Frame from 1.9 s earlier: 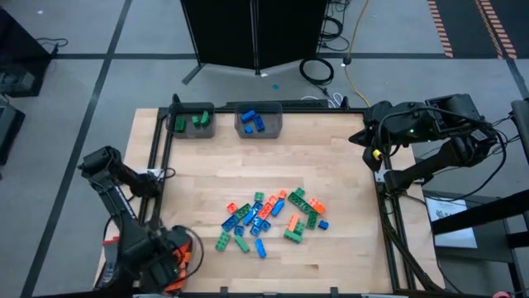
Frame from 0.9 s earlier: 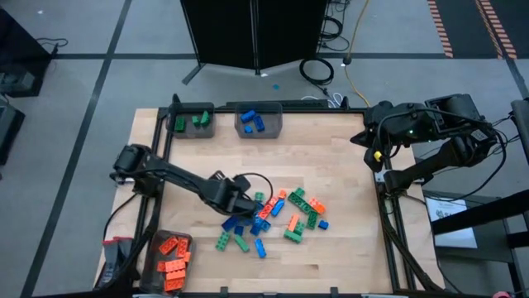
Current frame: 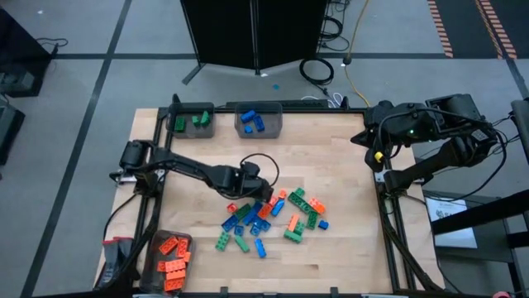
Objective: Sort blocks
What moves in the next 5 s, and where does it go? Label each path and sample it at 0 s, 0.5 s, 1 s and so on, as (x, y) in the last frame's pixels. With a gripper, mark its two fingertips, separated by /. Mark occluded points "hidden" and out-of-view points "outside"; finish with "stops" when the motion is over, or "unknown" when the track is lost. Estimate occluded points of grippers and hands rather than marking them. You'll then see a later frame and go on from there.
robot's left gripper: (252, 183)/(263, 187) (254, 194)/(264, 198) (256, 193)/(262, 196) (246, 168)/(252, 171) (190, 119)/(197, 120) (189, 118)/(195, 118) (188, 120)/(203, 121) (242, 143)/(252, 150) (266, 173)/(276, 180) (278, 186)/(289, 194) (278, 186)/(289, 195)

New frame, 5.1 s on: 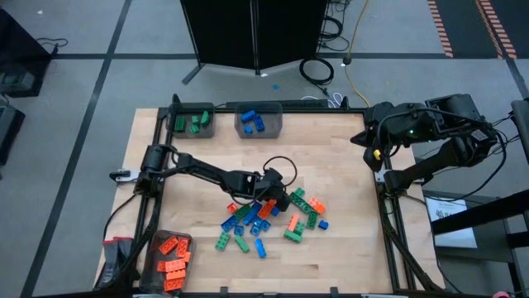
robot's left gripper: (278, 188)/(288, 196) (279, 191)/(283, 194) (282, 186)/(283, 186) (273, 185)/(274, 188) (272, 175)/(275, 188) (271, 178)/(274, 191) (270, 180)/(272, 186) (254, 180)/(257, 186) (192, 217)/(195, 223) (169, 248)/(172, 255) (164, 251)/(171, 268)

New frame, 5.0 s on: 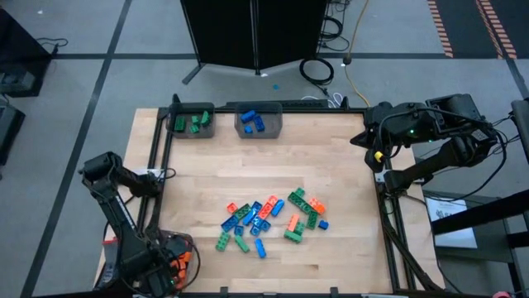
blue rectangular brick: (230, 223) (230, 223) (230, 223) (230, 223) (230, 223) hidden hidden hidden (246, 125) stops
robot's left gripper: (164, 251)/(171, 268) (187, 229)/(198, 244) (219, 209)/(229, 223) (222, 214)/(230, 229) (222, 212)/(230, 227) (225, 218)/(232, 231) (229, 213)/(232, 218) (238, 169)/(242, 173) (243, 119)/(248, 121) (242, 119)/(248, 121) (250, 117)/(263, 124)

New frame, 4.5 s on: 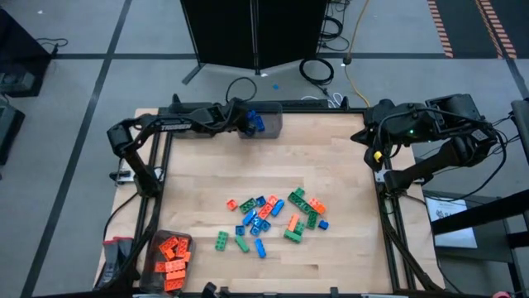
long green brick: (299, 202) (299, 202) (299, 202) (299, 202) (299, 202) hidden hidden (292, 179) (264, 146) (235, 122) (215, 119)
robot's left gripper: (242, 119)/(248, 121) (250, 117)/(263, 124) (296, 159)/(295, 178) (302, 182)/(299, 199) (306, 197)/(300, 213) (302, 195)/(295, 209) (299, 196)/(296, 201) (307, 180)/(306, 187) (261, 122)/(264, 128) (203, 116)/(208, 119) (191, 112)/(197, 113)

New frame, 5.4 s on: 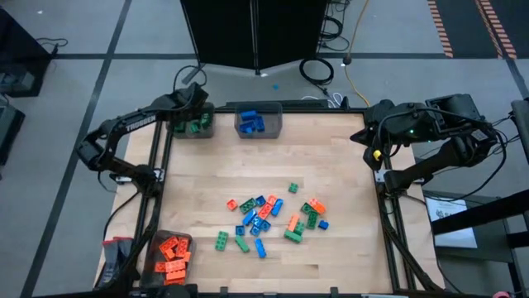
small green square brick: (293, 188) (293, 188) (293, 188) (293, 188) (293, 188) (293, 188) (293, 188) (293, 188) (297, 180) (290, 159) (251, 105)
robot's left gripper: (187, 112)/(194, 112) (187, 112)/(195, 112) (192, 107)/(201, 108) (197, 111)/(211, 112) (245, 152)/(250, 161) (278, 157)/(281, 171) (292, 174)/(292, 188) (295, 182)/(294, 196) (297, 182)/(297, 188) (299, 157)/(301, 163) (235, 98)/(241, 102)

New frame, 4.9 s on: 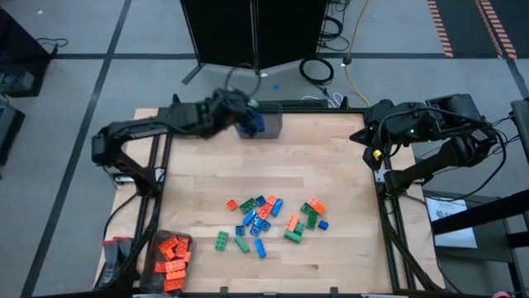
small green square brick: (251, 105) hidden hidden hidden hidden hidden (193, 118) stops
robot's left gripper: (248, 103)/(253, 107) (200, 94)/(206, 97) (183, 109)/(189, 108) (180, 118)/(187, 117) (176, 120)/(194, 118) (212, 122)/(225, 128) (222, 163)/(231, 176) (223, 180)/(232, 193) (231, 198)/(239, 213) (228, 196)/(239, 208) (231, 200)/(235, 204)

